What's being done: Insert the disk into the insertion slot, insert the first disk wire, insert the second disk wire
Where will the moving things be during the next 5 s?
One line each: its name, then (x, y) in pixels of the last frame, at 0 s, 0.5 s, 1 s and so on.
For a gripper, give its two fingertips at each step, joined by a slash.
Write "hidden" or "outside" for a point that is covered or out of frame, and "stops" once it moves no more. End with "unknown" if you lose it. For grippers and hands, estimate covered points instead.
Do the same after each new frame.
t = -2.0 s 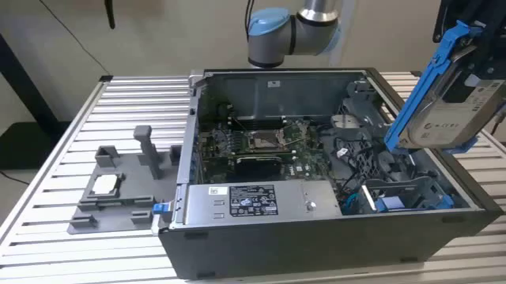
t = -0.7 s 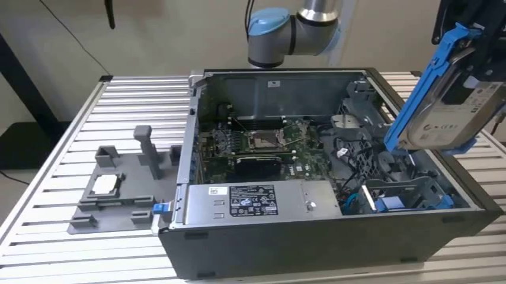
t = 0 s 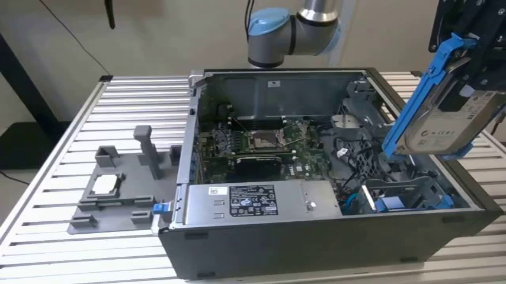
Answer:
hard disk in blue caddy: (448, 105) (445, 111) (443, 116) (440, 121) (437, 127) (435, 132) (432, 137) (428, 145) (426, 151) (423, 155) (420, 160)
gripper: (434, 99)/(446, 110) (431, 104)/(442, 116) (428, 109)/(440, 121) (426, 114)/(437, 126) (423, 120)/(434, 132) (420, 125)/(431, 137) (417, 130)/(428, 142) (415, 136)/(425, 148) (412, 141)/(423, 153) (410, 145)/(420, 157) (407, 149)/(417, 161)

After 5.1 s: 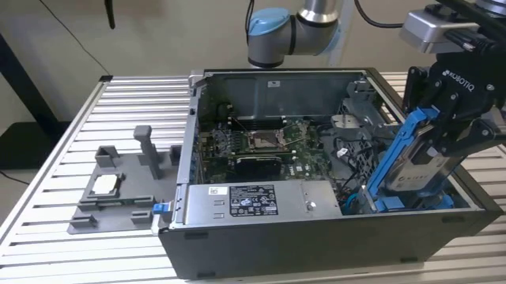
hard disk in blue caddy: (420, 161) (417, 165) (415, 169) (409, 179) (396, 205) (393, 210) stops
gripper: (407, 150)/(417, 162) (405, 153)/(414, 166) (402, 158)/(411, 170) (399, 162)/(408, 174) (398, 159)/(411, 175) (400, 156)/(413, 173) (404, 155)/(417, 171) (406, 150)/(419, 166) (408, 145)/(420, 161) (406, 139)/(418, 154) (408, 137)/(421, 152)

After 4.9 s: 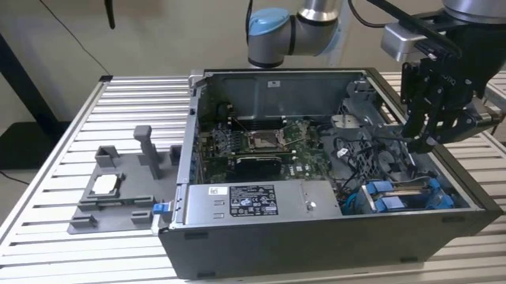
gripper: (408, 137)/(421, 151) (407, 137)/(419, 152) (405, 138)/(418, 152) (406, 139)/(418, 153) (410, 145)/(414, 149) (410, 147)/(413, 151) (409, 152)/(413, 156) (413, 158)/(417, 163) (418, 163)/(422, 168) (420, 166)/(424, 171) (421, 166)/(425, 171)

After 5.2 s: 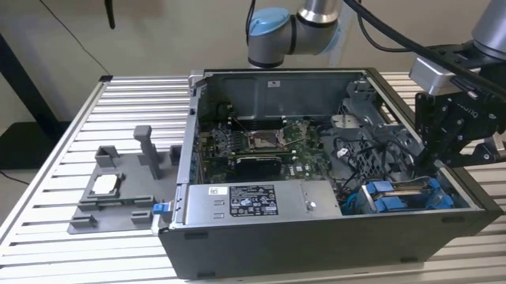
gripper: (421, 167)/(425, 171) (418, 167)/(423, 172) (418, 168)/(422, 173) (418, 169)/(422, 174) (416, 172)/(420, 176) (415, 172)/(418, 177) (415, 173)/(418, 178) (414, 175)/(417, 180) stops

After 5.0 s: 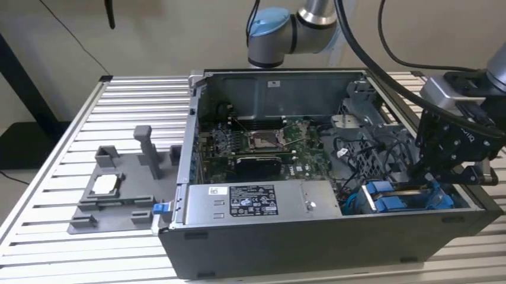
gripper: (413, 177)/(416, 182) (412, 178)/(415, 183) (412, 178)/(415, 184) (412, 176)/(416, 183) (417, 167)/(423, 177) (420, 163)/(425, 172) (420, 161)/(426, 171) (416, 159)/(422, 168) (410, 156)/(415, 164) (404, 151)/(410, 160) (400, 147)/(406, 155)

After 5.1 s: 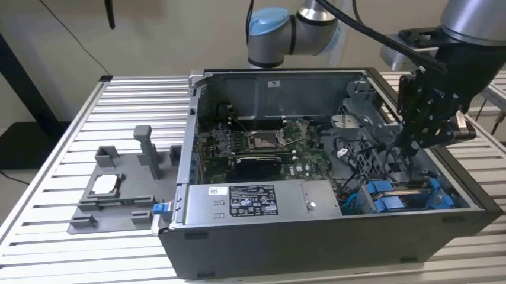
gripper: (399, 146)/(405, 154) (395, 142)/(401, 150) (394, 141)/(399, 148) (388, 140)/(393, 147) (384, 139)/(389, 146) (380, 138)/(385, 146) (376, 139)/(381, 147) (372, 141)/(377, 149) (369, 143)/(375, 151) (370, 145)/(374, 151) (371, 147)/(374, 151)

